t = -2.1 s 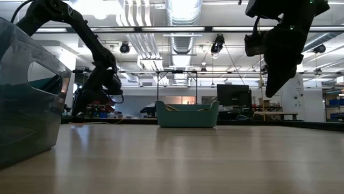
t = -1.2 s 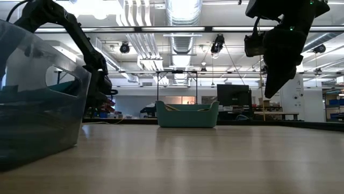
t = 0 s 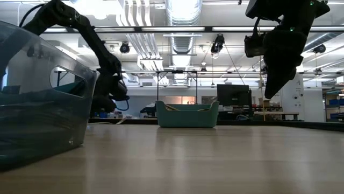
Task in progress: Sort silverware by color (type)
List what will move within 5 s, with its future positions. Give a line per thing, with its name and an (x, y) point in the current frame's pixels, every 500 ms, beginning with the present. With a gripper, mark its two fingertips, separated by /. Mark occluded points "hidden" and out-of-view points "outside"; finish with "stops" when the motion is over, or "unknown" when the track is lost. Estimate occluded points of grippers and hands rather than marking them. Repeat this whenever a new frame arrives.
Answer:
metal fork with copper-colored handle: (101, 122) (108, 123) (111, 123) (112, 123) (112, 123) (108, 123) (102, 122) (101, 123) (100, 123) (126, 112) (155, 98)
robot's left gripper: (80, 122)/(80, 122) (96, 124)/(96, 124) (102, 123)/(102, 123) (104, 117)/(107, 116) (112, 120)/(119, 121) (111, 127)/(118, 128) (104, 121)/(110, 123) (92, 124)/(98, 126) (97, 126)/(97, 126) (115, 118)/(115, 118) (158, 96)/(158, 96)
robot's right gripper: (269, 97)/(269, 98) (268, 97)/(269, 98) (268, 97)/(269, 98) (264, 96)/(264, 97) (270, 92)/(271, 93) (269, 93)/(270, 94) (267, 93)/(268, 93) (266, 92)/(267, 93) (262, 91)/(263, 92) (259, 90)/(261, 91) (214, 60)/(217, 64)

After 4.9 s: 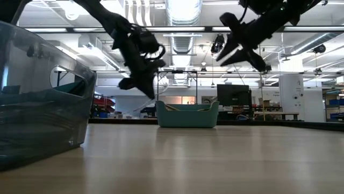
metal fork with copper-colored handle: (147, 103) (172, 85) (180, 78) (180, 78) (179, 76) (175, 71) (178, 66) (181, 59) (189, 66) (220, 60) hidden
robot's left gripper: (151, 99)/(151, 99) (176, 82)/(176, 82) (182, 73)/(182, 73) (182, 74)/(182, 74) (183, 72)/(183, 72) (179, 68)/(179, 68) (182, 64)/(182, 64) (184, 56)/(184, 56) (184, 55)/(184, 55) (146, 64)/(146, 64) (116, 69)/(116, 69)
robot's right gripper: (218, 63)/(221, 67) (202, 61)/(206, 65) (185, 60)/(191, 65) (182, 63)/(188, 67) (183, 60)/(188, 64) (187, 52)/(192, 56) (190, 53)/(195, 57) (191, 54)/(196, 58) (193, 56)/(193, 56) (210, 39)/(210, 40) outside

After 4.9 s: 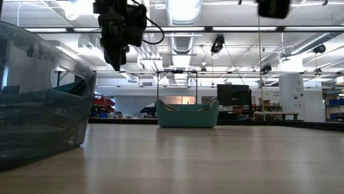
robot's left gripper: (116, 69)/(116, 69) (116, 69)/(116, 69) (117, 68)/(117, 68) (115, 65)/(115, 65) (115, 67)/(115, 67) (113, 63)/(113, 63) (113, 57)/(113, 57) (114, 57)/(114, 57) (116, 61)/(116, 61) (119, 61)/(119, 61) (124, 61)/(124, 61)
robot's right gripper: (254, 3)/(254, 4) outside outside outside outside outside (279, 30)/(275, 35) (246, 59)/(245, 62) (247, 73)/(247, 75) (248, 78)/(249, 80) (255, 70)/(256, 72)

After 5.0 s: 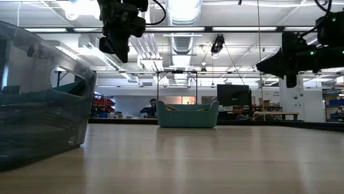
robot's left gripper: (124, 61)/(124, 61) (127, 61)/(127, 61) (134, 69)/(134, 69) (123, 91)/(123, 91) (103, 88)/(103, 88) (91, 75)/(91, 75) (93, 65)/(93, 65) (94, 61)/(94, 61) (94, 63)/(94, 63) stops
robot's right gripper: (256, 68)/(256, 71) (262, 57)/(263, 59) stops

